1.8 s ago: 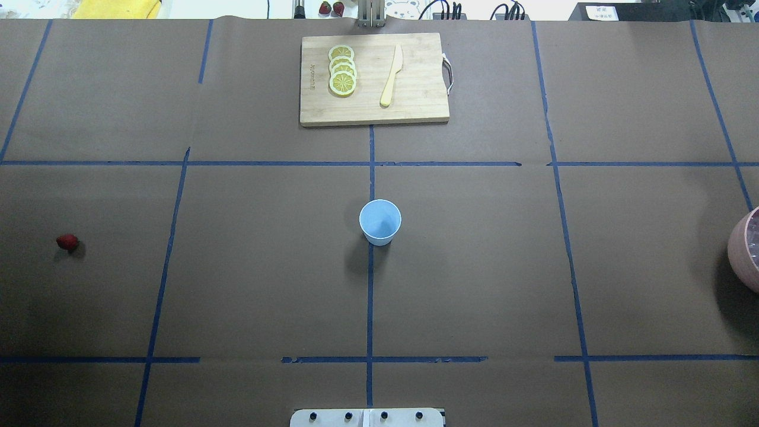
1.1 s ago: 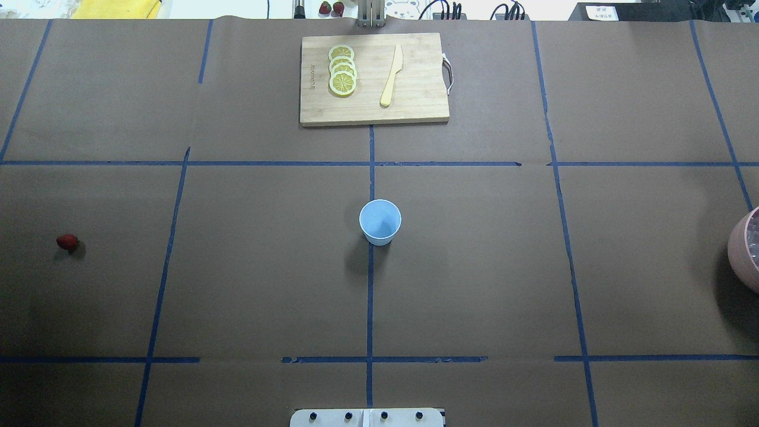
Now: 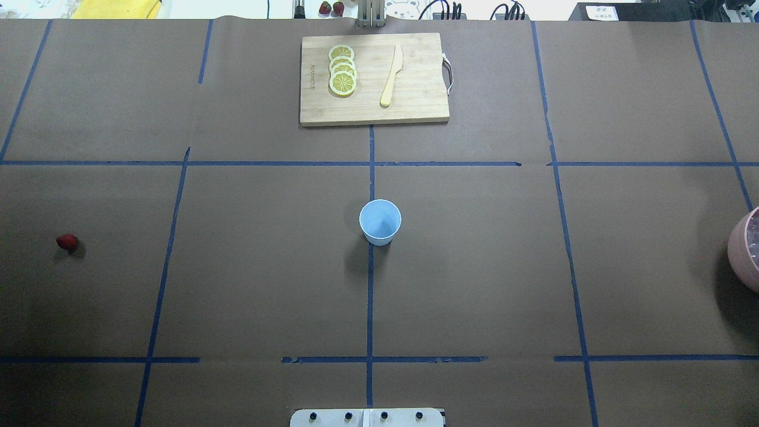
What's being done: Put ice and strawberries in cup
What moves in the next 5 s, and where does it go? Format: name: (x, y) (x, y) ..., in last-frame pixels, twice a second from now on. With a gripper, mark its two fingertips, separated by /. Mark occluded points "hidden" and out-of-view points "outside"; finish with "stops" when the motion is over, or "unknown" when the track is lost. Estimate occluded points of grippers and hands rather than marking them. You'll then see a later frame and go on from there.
clear ice cube: hidden hidden hidden hidden hidden (681, 126) (548, 146) (446, 189) (392, 212) (380, 213) (378, 216)
robot's right gripper: outside outside outside outside outside (681, 120)/(692, 118) (539, 149)/(551, 148) (430, 198)/(443, 197) (383, 216)/(394, 215) (372, 216)/(383, 215) (370, 216)/(382, 215)

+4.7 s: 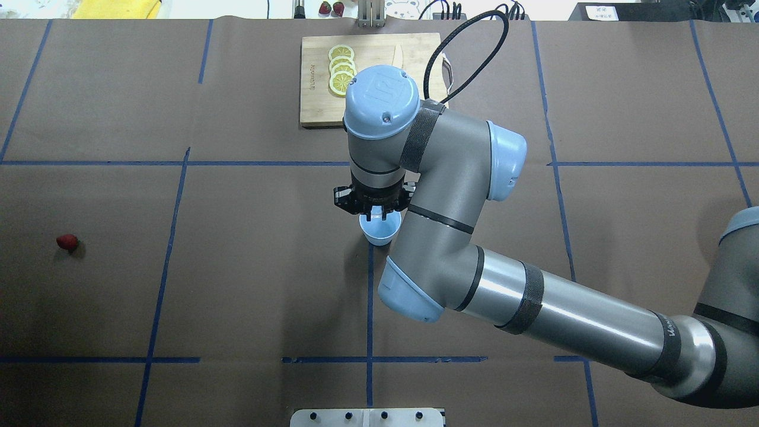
robot's right gripper: (371, 216)/(382, 215) (368, 216)/(383, 215) (359, 214)/(392, 211) (392, 185)/(442, 184) (482, 164)/(534, 160) (583, 178)/(633, 161) (677, 192)/(726, 172) (744, 223)/outside outside outside outside

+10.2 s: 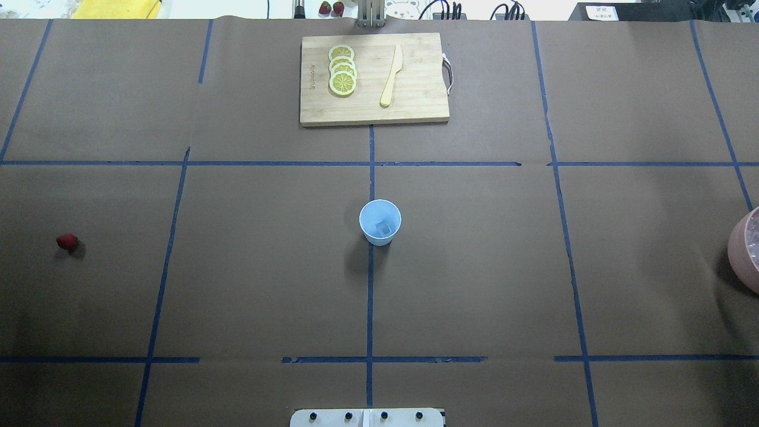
clear ice cube: hidden (728, 186) (633, 156) (526, 158) (416, 186) (389, 201) (377, 215) (374, 227) stops
robot's right gripper: outside (738, 187)/(747, 182) (624, 159)/(634, 156) (496, 164)/(508, 163) (403, 190)/(415, 189) (373, 211)/(384, 211) (373, 216)/(384, 215) (365, 218)/(394, 215) (367, 200)/(416, 196) (461, 166)/(512, 165) (592, 165)/(645, 153)

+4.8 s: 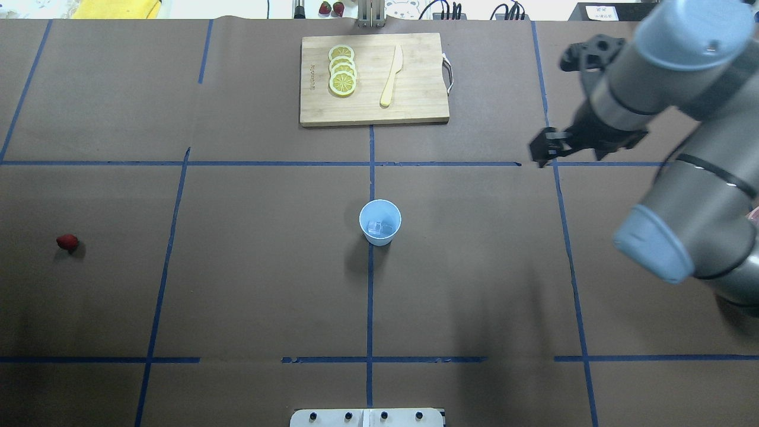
robot's right gripper: (541, 162)/(593, 155) (675, 171)/(728, 153) outside outside outside outside outside outside outside outside outside

